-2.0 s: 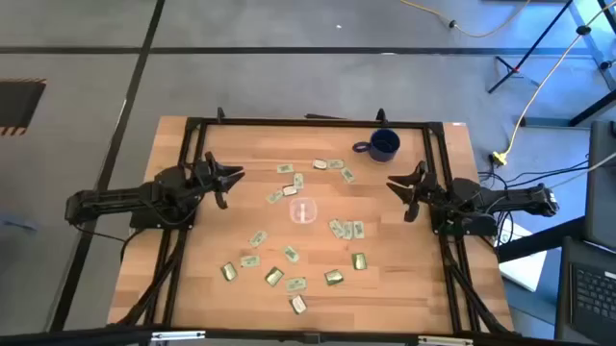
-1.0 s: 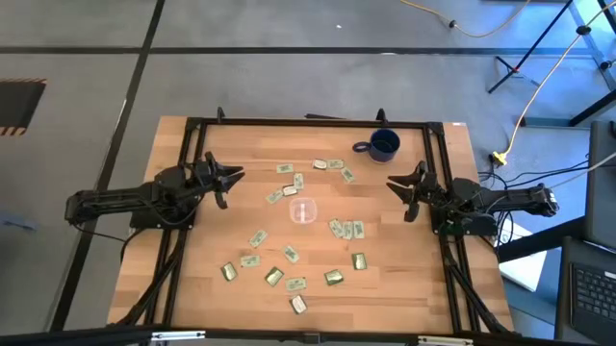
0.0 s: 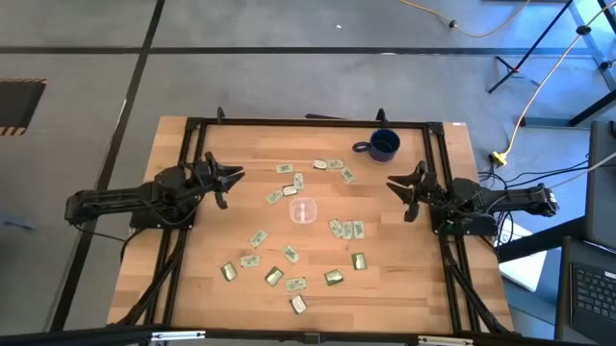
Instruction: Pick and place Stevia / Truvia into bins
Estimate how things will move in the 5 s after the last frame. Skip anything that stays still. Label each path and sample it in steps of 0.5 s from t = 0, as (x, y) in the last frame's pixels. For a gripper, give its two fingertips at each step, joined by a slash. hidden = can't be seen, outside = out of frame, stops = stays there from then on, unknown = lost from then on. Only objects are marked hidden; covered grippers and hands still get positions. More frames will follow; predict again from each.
robot's right gripper: (386, 184)/(388, 178) (386, 184)/(388, 178) (386, 184)/(388, 178) (386, 183)/(388, 178) (384, 190)/(385, 184) (380, 191)/(381, 185) (370, 193)/(371, 187) (354, 223)/(354, 216) (353, 231)/(353, 225) (359, 227)/(360, 221) (360, 224)/(360, 223)

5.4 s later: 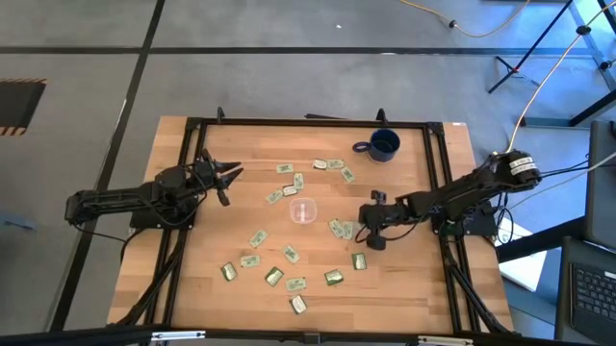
light green sweetener packet: (358, 229) (344, 211) (314, 201) (309, 205) (303, 209) stops
robot's right gripper: (360, 222)/(360, 222) (341, 209)/(341, 209) (310, 203)/(310, 203) (297, 212)/(297, 212) (301, 207)/(301, 207) (302, 208)/(302, 207) (308, 209)/(307, 202) (343, 223)/(343, 216) (346, 229)/(346, 226) (348, 231)/(348, 228) (345, 234)/(345, 228)

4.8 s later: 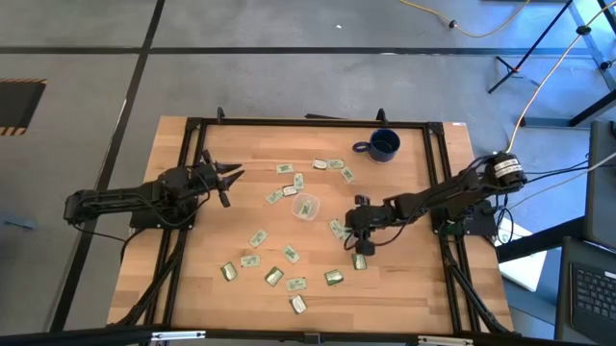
light green sweetener packet: (347, 230) (347, 230) (347, 230) (332, 219) (315, 206) (307, 205) stops
robot's right gripper: (345, 232)/(345, 228) (346, 233)/(346, 229) (346, 231)/(346, 230) (336, 224)/(336, 222) (311, 198)/(311, 196) (303, 205)/(303, 203) (304, 208)/(304, 206) (302, 208)/(302, 204) (320, 212)/(319, 204) (330, 226)/(329, 218) (333, 231)/(332, 226)

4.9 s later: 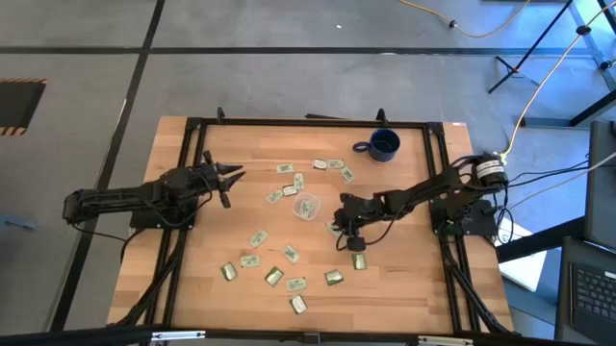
light green sweetener packet: (334, 228) (333, 227) (328, 219) (312, 209) (308, 207) stops
dark green sweetener packet: (359, 261) (359, 261) (359, 261) (359, 261) (359, 261) (359, 261) (359, 261) (359, 261) (359, 261) (354, 255) (331, 226)
robot's right gripper: (334, 231)/(333, 226) (333, 229)/(333, 227) (328, 221)/(328, 220) (309, 207)/(308, 207) (306, 205)/(306, 205) (307, 204)/(307, 200) (339, 240)/(338, 235) (356, 263)/(355, 259) (357, 263)/(357, 258) (359, 258)/(359, 258) (328, 222)/(328, 222)

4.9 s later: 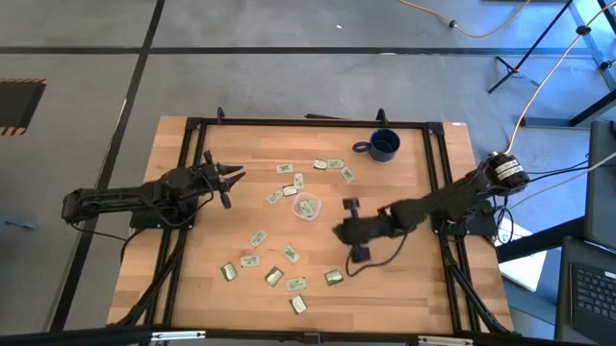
dark green sweetener packet: (336, 232) (311, 203) (310, 205) (310, 208) stops
robot's left gripper: (243, 168)/(245, 173) (243, 168)/(245, 173) (243, 168)/(245, 173) (245, 171)/(247, 176) (251, 186)/(251, 195) (252, 222)/(251, 228) (232, 257)/(233, 262) (231, 268)/(232, 273) (228, 271)/(228, 275) (228, 272)/(228, 272) (250, 248)/(250, 249)
robot's right gripper: (335, 231)/(335, 230) (309, 202)/(309, 201) (306, 203)/(306, 203) (306, 206)/(306, 202) (319, 201)/(320, 194) (343, 193)/(345, 186) stops

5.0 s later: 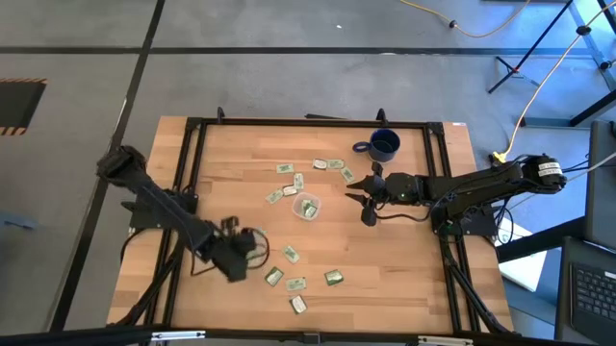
robot's left gripper: (250, 248)/(250, 249) (291, 206)/(291, 206) (303, 201)/(303, 201) (305, 206)/(305, 207) (293, 202)/(292, 206) (262, 238)/(262, 243) (256, 260)/(256, 263) (252, 261)/(252, 264) (252, 261)/(252, 262) (264, 257)/(264, 258) (301, 213)/(301, 213)

